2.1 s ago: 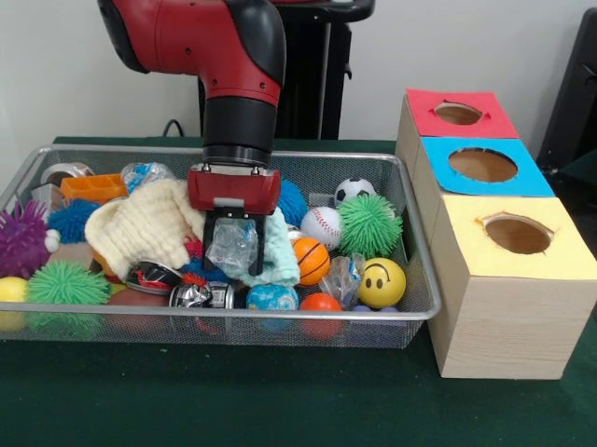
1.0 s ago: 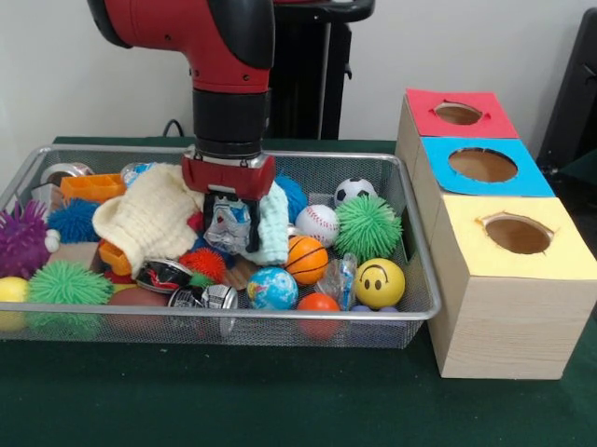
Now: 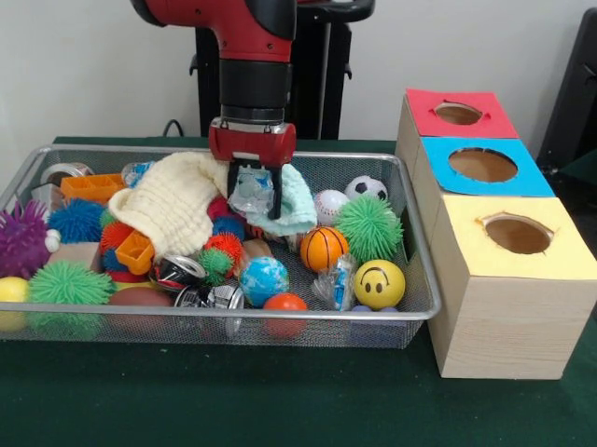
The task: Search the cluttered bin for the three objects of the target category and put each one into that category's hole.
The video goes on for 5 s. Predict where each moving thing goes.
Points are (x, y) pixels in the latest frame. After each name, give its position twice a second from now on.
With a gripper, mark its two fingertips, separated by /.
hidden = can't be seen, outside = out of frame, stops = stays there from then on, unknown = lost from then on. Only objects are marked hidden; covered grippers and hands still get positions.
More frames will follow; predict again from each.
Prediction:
crushed clear plastic bottle: (252, 191) (260, 176) (258, 177) (266, 165) (274, 147) (286, 139) (303, 136) (344, 143) (372, 144) hidden hidden
cream cloth: (170, 200) (174, 197) (174, 197) (184, 194) (198, 188) (211, 185) (224, 181) (238, 179) (244, 178) stops
mint green cloth: (284, 201) (292, 192) (290, 193) (293, 183) (302, 172) (315, 164) (324, 160) (332, 165) stops
blue globe ball: (264, 280) (263, 270) (273, 267) (272, 265) (265, 267) stops
small orange-red ball: (285, 315) (254, 314) stops
gripper: (265, 215)/(236, 211) (272, 201)/(243, 198) (269, 203)/(240, 199) (279, 189)/(252, 185) (290, 173)/(264, 169) (302, 165)/(276, 161) (314, 157)/(288, 153) (367, 103)/(341, 100) (380, 76)/(353, 73) (361, 84)/(332, 81) (355, 76)/(326, 72)

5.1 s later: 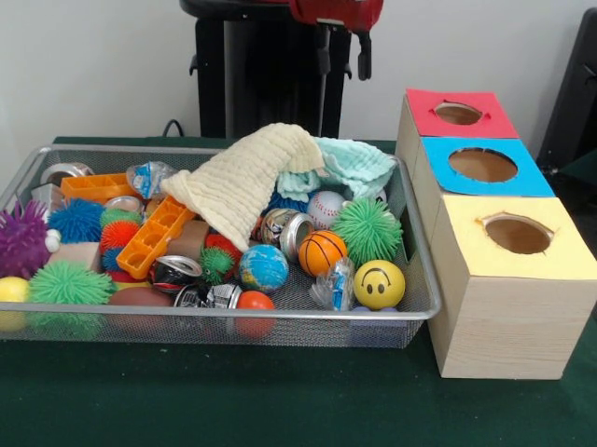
cream cloth: (244, 178) (244, 178) (244, 178) (244, 178) (241, 184) (241, 190) (242, 193) (237, 194) (223, 202) (186, 202) (140, 192)
mint green cloth: (336, 168) (336, 168) (336, 168) (336, 168) (336, 168) (335, 169) (335, 170) (332, 170) (324, 170) (315, 172) (309, 173)
long orange building block: (156, 237) (156, 237) (156, 237) (156, 237) (157, 236) (158, 235) (159, 235) (155, 238) (143, 244) (118, 241) (111, 245)
crushed bottle with blue label: (333, 285) (333, 285) (333, 285) (333, 285) (333, 285) (322, 292) (305, 296) stops
gripper: (355, 76)/(325, 72) (340, 110)/(308, 105) (310, 161)/(278, 155) (277, 194)/(248, 186) (258, 213)/(232, 205) (246, 226)/(231, 221) (241, 229)/(241, 229) (225, 231)/(225, 231) (197, 241)/(197, 241) (164, 228)/(164, 228) (102, 193)/(102, 193)

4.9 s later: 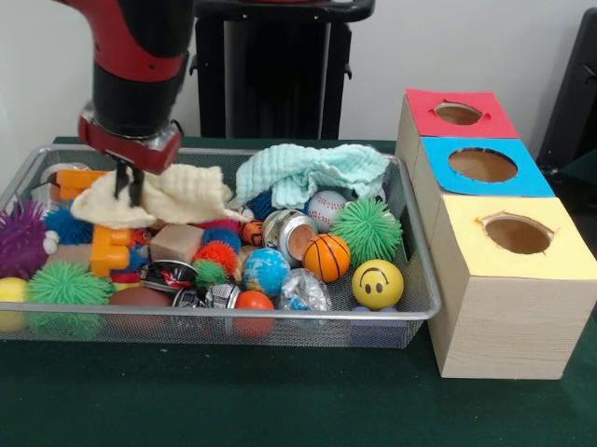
cream cloth: (152, 196) (93, 180) (67, 176) (68, 212) stops
gripper: (115, 199)/(115, 199) (20, 160)/(20, 160) outside (43, 155)/(10, 139) (94, 158)/(62, 145) (144, 166)/(113, 156) (167, 190)/(136, 181) (223, 190)/(192, 182) (257, 193)/(226, 186) (256, 210)/(227, 203) (266, 205)/(239, 195)

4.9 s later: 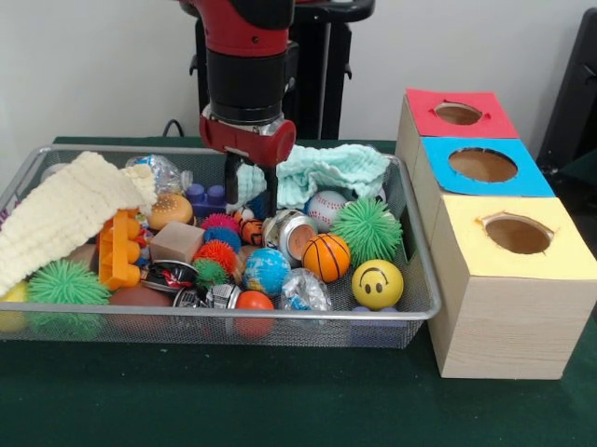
mint green cloth: (309, 174) (307, 174) (300, 175) (288, 178) (287, 178) (287, 178) (287, 178) (289, 178) (291, 178) (300, 175) (305, 174)
gripper: (259, 212)/(231, 203) (281, 188)/(258, 176) (251, 210)/(232, 196) (228, 226)/(210, 211) (223, 222)/(204, 207) (234, 209)/(214, 195) (245, 205)/(226, 190) (256, 207)/(240, 192) (266, 211)/(250, 197) (277, 205)/(259, 190) (301, 176)/(281, 163)

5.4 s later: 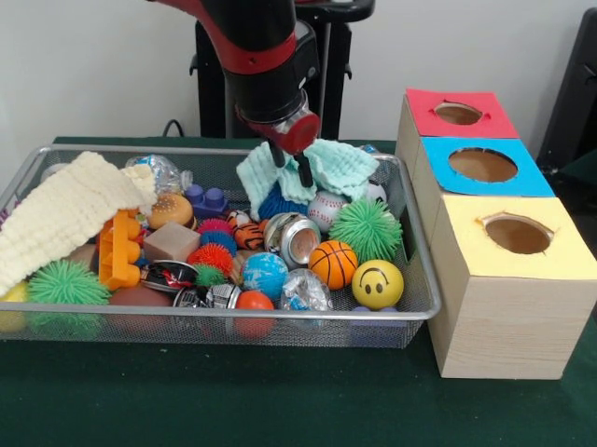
gripper: (299, 181)/(278, 168) (292, 198)/(270, 184) (283, 210)/(261, 196) (265, 230)/(244, 215) (246, 232)/(226, 216) (239, 221)/(220, 205) (242, 224)/(223, 208) (248, 233)/(230, 217) (237, 239)/(220, 222) (224, 233)/(224, 233) (233, 231)/(233, 231)

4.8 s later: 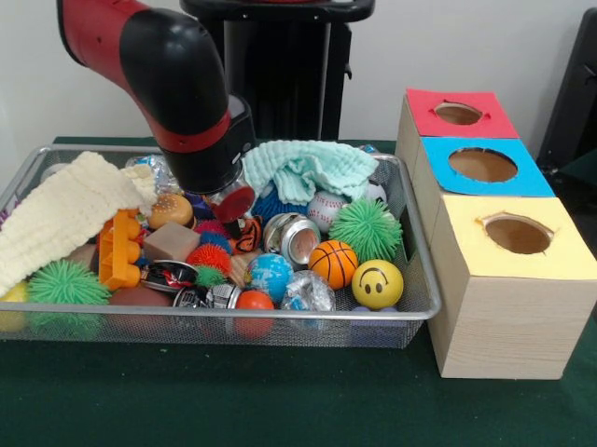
striped tiger plush toy: (246, 234) (256, 235) (251, 234) (284, 210) (318, 175) (330, 145) (349, 121) (393, 93) (420, 79) (414, 77) (429, 77)
gripper: (228, 232)/(228, 232) (245, 228)/(245, 228) (255, 215)/(255, 215) (275, 191)/(275, 191) (313, 145)/(313, 145) (325, 113)/(325, 113) (348, 85)/(348, 85) (399, 57)/(399, 57) (419, 46)/(419, 46) (410, 50)/(410, 50) (430, 51)/(430, 51)

